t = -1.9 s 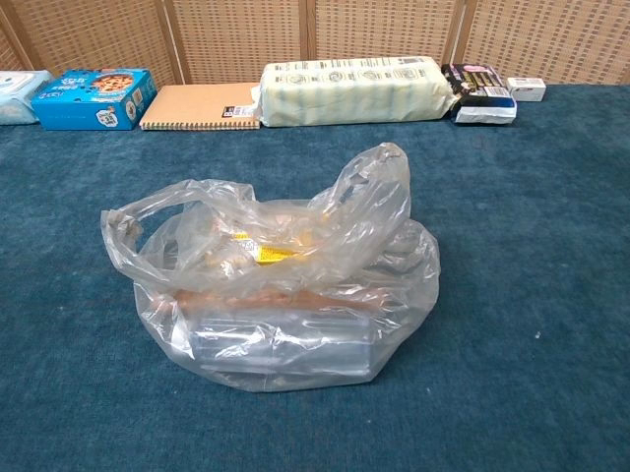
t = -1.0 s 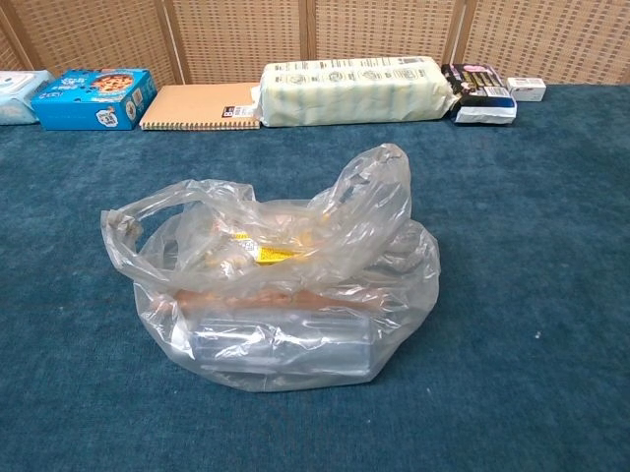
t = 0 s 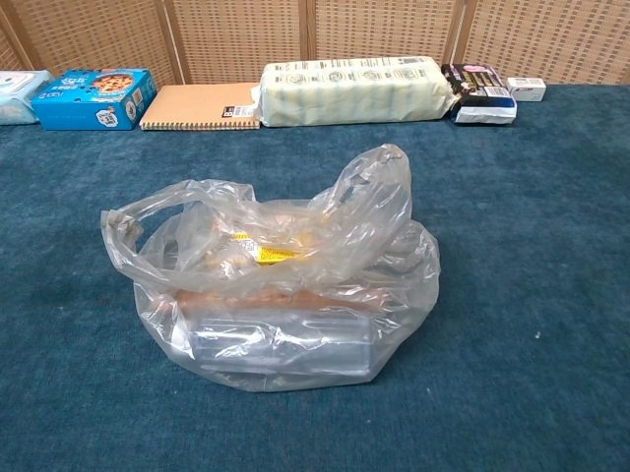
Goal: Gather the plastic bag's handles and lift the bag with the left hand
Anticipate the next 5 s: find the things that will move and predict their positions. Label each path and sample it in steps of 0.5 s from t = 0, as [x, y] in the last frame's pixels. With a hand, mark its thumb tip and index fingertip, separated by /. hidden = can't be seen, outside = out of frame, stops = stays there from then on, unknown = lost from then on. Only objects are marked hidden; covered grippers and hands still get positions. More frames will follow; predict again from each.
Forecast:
clear plastic bag of groceries: [282, 278] [282, 278] [283, 278] [285, 278] [286, 277] [286, 274] [286, 274] [288, 277] [287, 274] [283, 261] [283, 259]
left robot hand: outside outside [112, 232]/[145, 232] [157, 205]/[184, 214] [171, 151]/[206, 181] [154, 86]/[217, 137] [151, 62]/[227, 123] [167, 86]/[238, 148] [163, 75]/[233, 139] [120, 27]/[215, 90] [114, 21]/[212, 88]

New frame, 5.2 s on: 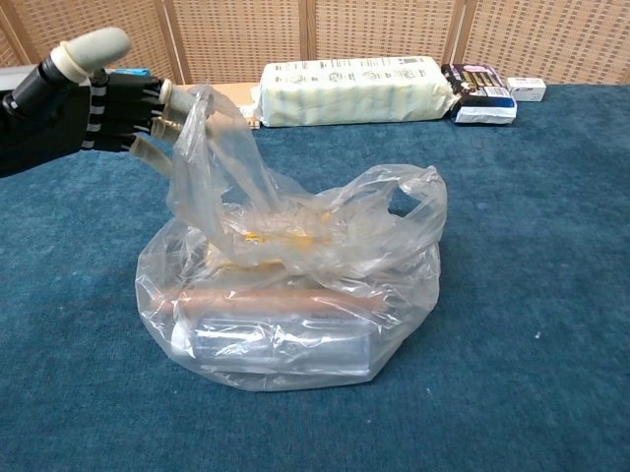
clear plastic bag of groceries: [283, 265] [280, 265] [285, 269] [286, 259] [286, 252] [284, 248] [279, 240] [284, 245] [290, 249] [288, 237] [283, 221]
left robot hand: [127, 39]/[213, 114] [147, 90]/[204, 153] [185, 74]/[244, 154] [167, 20]/[265, 101] [124, 0]/[258, 61] [99, 0]/[205, 58] [79, 0]/[128, 65] [120, 13]/[212, 90] [157, 12]/[260, 69] [111, 0]/[210, 9] [67, 0]/[152, 0]

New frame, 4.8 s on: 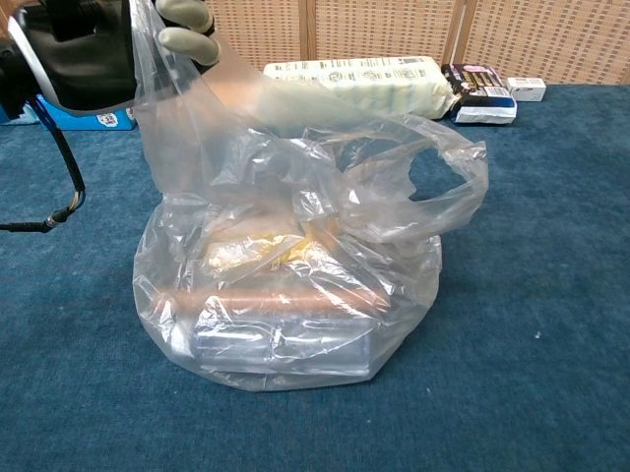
clear plastic bag of groceries: [285, 221] [282, 221] [282, 221] [282, 217] [283, 214] [284, 215] [285, 215] [286, 210] [285, 206] stops
left robot hand: [64, 0]/[150, 0] [70, 0]/[156, 0] [76, 0]/[164, 0] [70, 0]/[157, 0] [73, 0]/[161, 0] [85, 0]/[172, 0] [100, 0]/[185, 0] [100, 0]/[189, 0] [85, 0]/[181, 0] [85, 0]/[185, 0] [96, 0]/[209, 0]
right robot hand: outside outside [625, 266]/[582, 162] [572, 270]/[532, 169] [502, 256]/[470, 152] [469, 237]/[443, 125] [453, 216]/[431, 101] [442, 176]/[434, 69] [448, 158]/[448, 54] [448, 140]/[462, 29] [434, 109]/[461, 7]

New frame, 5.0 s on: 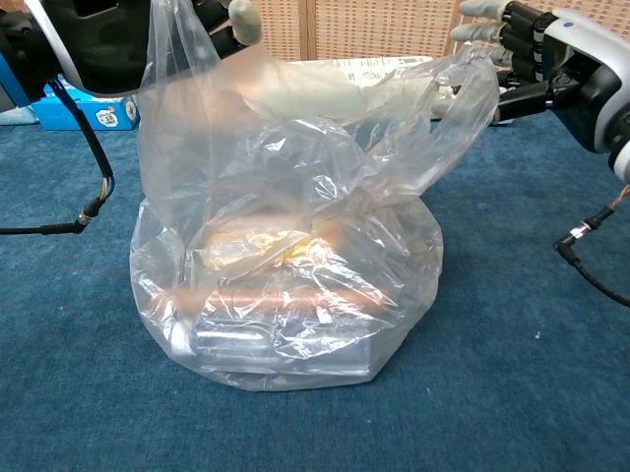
clear plastic bag of groceries: [288, 204] [288, 203] [292, 200] [289, 196] [289, 193] [300, 192] [304, 193] [307, 195] [310, 195] [313, 197] [316, 198]
left robot hand: [96, 0]/[209, 0] [110, 0]/[231, 0] [113, 0]/[232, 0] [94, 0]/[223, 0] [89, 0]/[231, 0] [140, 0]/[289, 0] [194, 0]/[345, 0] [235, 0]/[384, 0] [277, 0]/[421, 0] [309, 0]/[450, 0] [323, 0]/[465, 0]
right robot hand: [434, 109]/[461, 7] [420, 85]/[459, 0] [436, 44]/[453, 0] [454, 9]/[473, 0] [468, 0]/[487, 0] [493, 0]/[519, 0] [482, 0]/[512, 0] outside outside outside outside

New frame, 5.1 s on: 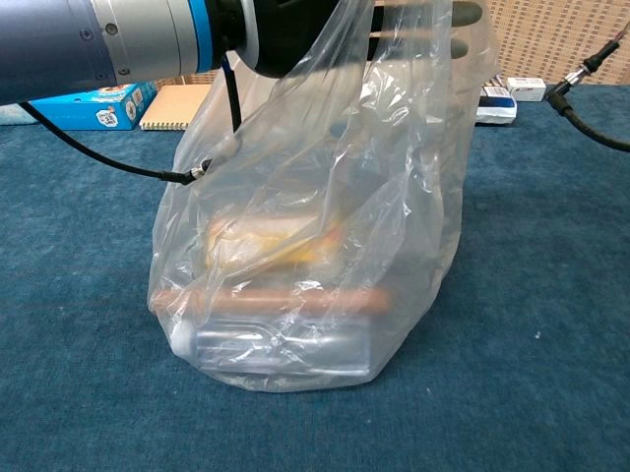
clear plastic bag of groceries: [316, 198] [316, 199] [312, 198] [306, 191] [304, 189] [305, 188] [304, 187] [302, 185] [303, 180] [305, 169] [303, 145]
left robot hand: [325, 0]/[468, 0] [335, 0]/[477, 0] [326, 0]/[467, 0] [271, 0]/[410, 0] [255, 0]/[394, 0] [272, 0]/[412, 0] [269, 0]/[400, 0] [255, 0]/[378, 0] [248, 0]/[367, 0] outside outside

